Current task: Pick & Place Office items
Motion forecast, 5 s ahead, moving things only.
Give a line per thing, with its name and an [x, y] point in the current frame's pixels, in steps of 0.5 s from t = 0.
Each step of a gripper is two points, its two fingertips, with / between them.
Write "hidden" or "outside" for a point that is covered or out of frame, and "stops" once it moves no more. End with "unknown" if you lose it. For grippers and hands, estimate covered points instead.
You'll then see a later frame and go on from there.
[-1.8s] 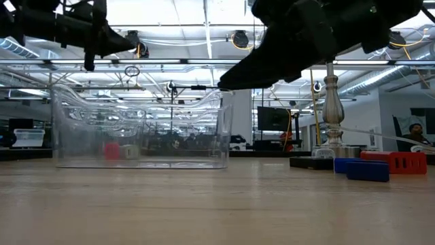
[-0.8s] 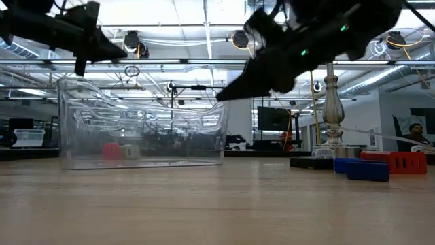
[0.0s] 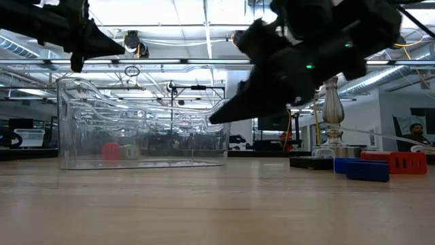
clear plastic bin: [143, 126] [135, 126] [128, 127] [123, 127] stops
small white charger: [129, 152] [125, 151] [121, 151] stops
red multi-port USB charger: [394, 163] [394, 163] [394, 163] [394, 163] [394, 163] [394, 163] [394, 163] [370, 162] [399, 162] [418, 163] [429, 164]
flat blue box: [351, 165] [351, 165] [351, 165] [351, 165] [351, 165] [351, 165] [351, 165] [340, 165] stops
robot's left gripper: [125, 52]/[125, 52] [126, 45]/[126, 45] [126, 46]/[126, 46] [124, 48]/[124, 48] [114, 2]/[113, 1] [127, 28]/[125, 22] [131, 40]/[128, 33] [132, 37]/[129, 29] stops
robot's right gripper: [208, 117]/[207, 118] [178, 136]/[184, 134] [182, 126]/[188, 123] [282, 87]/[280, 90] [310, 69]/[304, 79] [374, 107]/[368, 116] [396, 148]/[403, 147] [362, 155]/[373, 153] [397, 147]/[406, 141] [412, 151]/[417, 147] [430, 118]/[399, 125]

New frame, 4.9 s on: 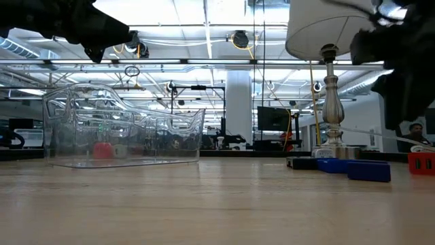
red multi-port USB charger: [430, 164] [426, 164] [412, 165] [404, 164] [403, 163] [389, 152] [313, 78] [276, 56] [252, 58] [250, 57] [249, 56]
robot's left gripper: [132, 37]/[129, 29] [132, 37]/[129, 29] [132, 37]/[129, 30] [132, 37]/[129, 30] [132, 37]/[129, 29] [132, 37]/[129, 29] [135, 33]/[132, 26] [148, 32]/[147, 21] [199, 47]/[203, 22] [235, 57]/[247, 37] [241, 66]/[255, 48]
robot's right gripper: [411, 119]/[395, 127] outside/[417, 153] outside/[405, 170] [406, 160]/[385, 162] [421, 189]/[398, 182] [393, 158]/[376, 156] [310, 81]/[306, 82] [270, 61]/[273, 56] [249, 68]/[252, 55] [244, 64]/[248, 51] [244, 63]/[248, 50]

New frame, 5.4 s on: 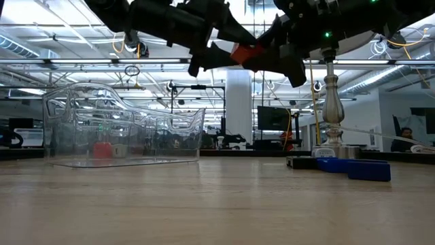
red multi-port USB charger: [247, 55] [245, 54] [235, 51] [191, 42] [148, 33] [134, 46] [126, 54] [120, 65] [103, 84] [99, 97] [91, 118]
robot's left gripper: [245, 61]/[256, 43] [249, 55]/[254, 44] [239, 43]/[244, 35] [210, 19]/[214, 12] [151, 29]/[155, 22] [129, 48]/[132, 41] [126, 50]/[130, 45] [120, 60]/[125, 55] [102, 77]/[109, 74] [97, 90]/[105, 87] [88, 111]/[97, 110]
robot's right gripper: [244, 63]/[248, 50] [245, 64]/[248, 50] [241, 54]/[251, 47] [256, 44]/[267, 45] [275, 27]/[282, 34] [284, 27]/[286, 38] [318, 14]/[311, 33] [324, 26]/[319, 44] [322, 32]/[318, 49] stops

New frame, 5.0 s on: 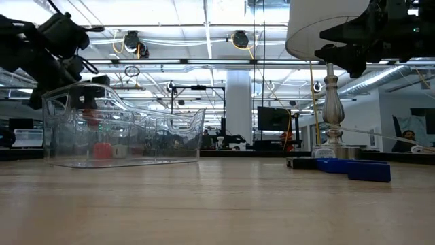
red multi-port USB charger: [91, 118] [91, 129] [91, 139] [90, 148] stops
purple and white charger: [324, 156] [324, 156] [324, 156] [324, 156] [324, 156] [324, 156] [324, 156] [319, 156] [298, 155] [276, 155] [276, 155]
flat black box: [304, 163] [304, 163] [304, 163] [304, 163] [304, 163] [304, 163] [304, 163] [303, 163] [293, 163] [284, 163] [284, 163]
robot's left gripper: [88, 111]/[97, 110] [88, 125]/[99, 124] [91, 125]/[104, 124] [110, 115]/[121, 112] [134, 99]/[140, 91] [145, 73]/[143, 63] [146, 69]/[143, 59] [147, 77]/[145, 67] [151, 79]/[148, 70] stops
robot's right gripper: [322, 32]/[318, 49] [322, 33]/[318, 50] [321, 34]/[318, 51] [321, 39]/[318, 55] [316, 88]/[316, 94] [322, 131]/[321, 130] [326, 147]/[323, 143] [324, 155]/[322, 151] [321, 153]/[319, 151] [317, 147]/[316, 146] [289, 122]/[292, 126]

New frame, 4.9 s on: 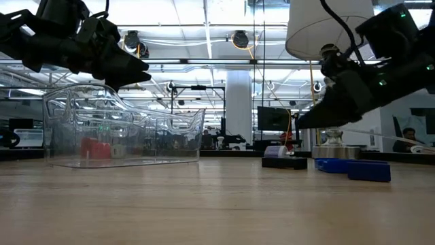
purple and white charger: [276, 155] [276, 155] [276, 156] [274, 146] [273, 120] [259, 67] [259, 38] [261, 22] [264, 16] [263, 15] [257, 13]
robot's left gripper: [151, 77]/[149, 68] [152, 77]/[149, 67] [151, 78]/[149, 68] [151, 78]/[149, 68] [151, 78]/[149, 68] [155, 71]/[152, 59] [180, 55]/[177, 44] [238, 44]/[239, 24] [261, 31]/[264, 7] [263, 25]/[267, 1] [263, 25]/[267, 1]
robot's right gripper: [295, 124]/[297, 127] [269, 144]/[277, 146] [269, 157]/[274, 158] [271, 157]/[273, 158] [262, 114]/[264, 117] [256, 58]/[257, 64] [258, 20]/[256, 29] [260, 12]/[258, 21] [263, 0]/[261, 11] [263, 0]/[261, 10] outside/[252, 7]

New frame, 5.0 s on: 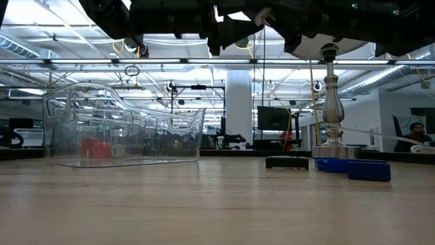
purple and white charger: [258, 14] [256, 9] [256, 9] [256, 11] [252, 12] [227, 4] [170, 33] [119, 78] [101, 105] [96, 123] [91, 141]
robot's left gripper: [263, 25]/[267, 1] [263, 30]/[267, 7] [263, 29]/[266, 8] [265, 18]/[265, 8] [265, 20]/[265, 9] [244, 10]/[245, 0] [176, 48]/[178, 43] [123, 79]/[130, 77] [103, 111]/[111, 109] [101, 120]/[110, 118] [97, 121]/[114, 116]
robot's right gripper: outside/[253, 6] outside/[253, 0] outside outside/[252, 3] outside/[254, 18] [286, 4]/[277, 27] [302, 13]/[292, 36] [299, 17]/[291, 39] stops

